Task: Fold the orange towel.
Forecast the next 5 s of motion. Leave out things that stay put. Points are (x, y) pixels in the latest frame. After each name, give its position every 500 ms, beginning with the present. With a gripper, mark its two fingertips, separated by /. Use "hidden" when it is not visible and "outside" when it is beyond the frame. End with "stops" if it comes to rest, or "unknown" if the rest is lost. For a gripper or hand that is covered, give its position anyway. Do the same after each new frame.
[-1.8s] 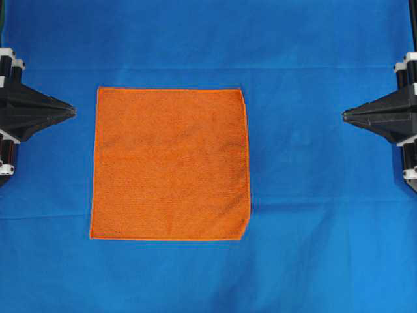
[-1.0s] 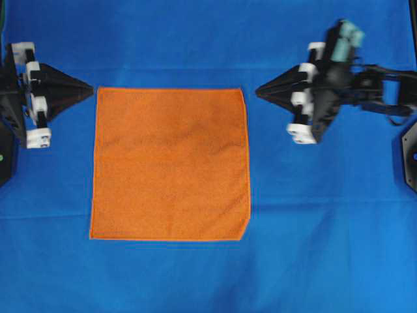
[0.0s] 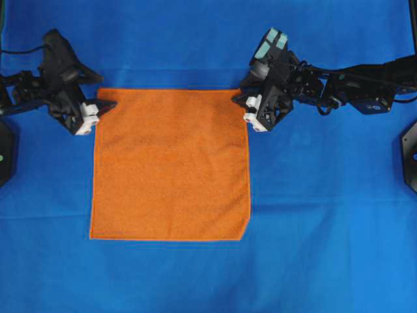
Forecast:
orange towel: (170, 164) (170, 163) (170, 161) (169, 167) (169, 187) (168, 198) stops
robot's left gripper: (103, 78)/(117, 105) (113, 92)/(114, 94) (109, 89)/(110, 92) (108, 107)/(109, 110) (99, 175)/(98, 177) (101, 221)/(100, 224) (108, 217)/(104, 234) (111, 201)/(102, 239) (114, 164)/(110, 201) (106, 154)/(107, 184) (104, 166)/(104, 171)
robot's right gripper: (229, 106)/(243, 79) (234, 98)/(239, 88) (233, 92)/(238, 82) (230, 103)/(235, 93) (233, 184)/(234, 172) (237, 228)/(237, 215) (236, 231)/(236, 215) (236, 229)/(237, 190) (234, 186)/(240, 150) (232, 184)/(239, 150) (235, 173)/(237, 161)

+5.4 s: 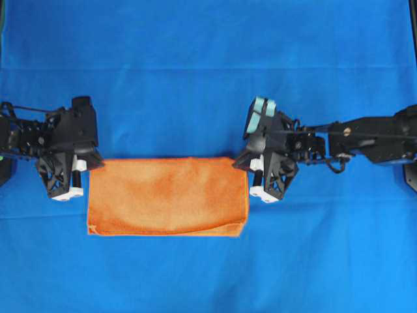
orange towel: (168, 197) (169, 175) (176, 157) (196, 134) (212, 125) (245, 132) (258, 137) (245, 139) (232, 142) (227, 142) (220, 142)
robot's left gripper: (103, 163)/(103, 166) (95, 155)/(95, 158) (98, 154)/(98, 157) (150, 187)/(149, 191) (220, 203)/(219, 207) (265, 210)/(264, 214) (276, 216)/(275, 219) (217, 209)/(217, 212) (214, 209)/(214, 213) (216, 191)/(211, 229) (191, 177)/(185, 217)
robot's right gripper: (232, 171)/(235, 159) (236, 162)/(238, 149) (237, 156)/(239, 143) (231, 67)/(236, 55) (205, 42)/(210, 30) (237, 49)/(242, 37) (249, 59)/(254, 47) (214, 61)/(219, 49) (212, 65)/(217, 53) (209, 75)/(222, 43) (218, 75)/(231, 39)

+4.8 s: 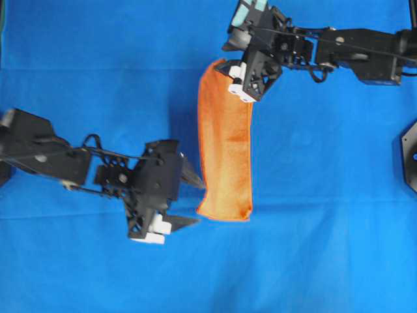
orange towel: (225, 142) (212, 141) (212, 141) (212, 141) (212, 141) (212, 141) (212, 141) (213, 141) (213, 132) (214, 122) (214, 115)
robot's left gripper: (206, 186)/(200, 224) (170, 166)/(162, 208) (129, 132)/(123, 175) (127, 128)/(121, 171) (147, 96)/(148, 137) (180, 51)/(190, 84) (189, 55)/(199, 82) (194, 72)/(195, 74) (194, 67)/(195, 70) (192, 46)/(193, 49) (190, 46)/(191, 49)
robot's right gripper: (212, 74)/(225, 41) (238, 81)/(250, 42) (268, 134)/(273, 92) (269, 139)/(272, 97) (258, 110)/(267, 71) (242, 82)/(256, 51) (242, 91)/(256, 64) (245, 82)/(250, 72) (243, 79)/(248, 69) (246, 55)/(252, 46) (243, 57)/(248, 47)

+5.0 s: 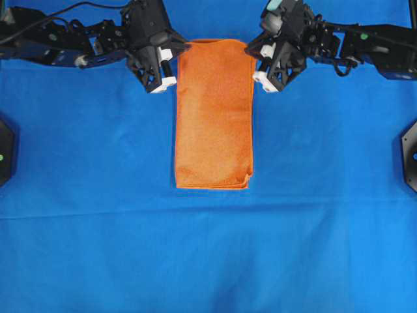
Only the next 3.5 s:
orange towel: (214, 114) (214, 139) (214, 152) stops
robot's left gripper: (190, 45)/(191, 48) (180, 113)/(180, 116) (177, 168)/(177, 171) (179, 171)/(179, 175) (178, 157)/(175, 189) (135, 136)/(129, 174) (69, 118)/(62, 160) (53, 124)/(46, 162)
robot's right gripper: (243, 56)/(248, 46) (243, 117)/(246, 105) (248, 163)/(250, 151) (246, 167)/(248, 155) (241, 182)/(246, 145) (264, 161)/(266, 116) (324, 146)/(324, 97) (345, 157)/(344, 111)

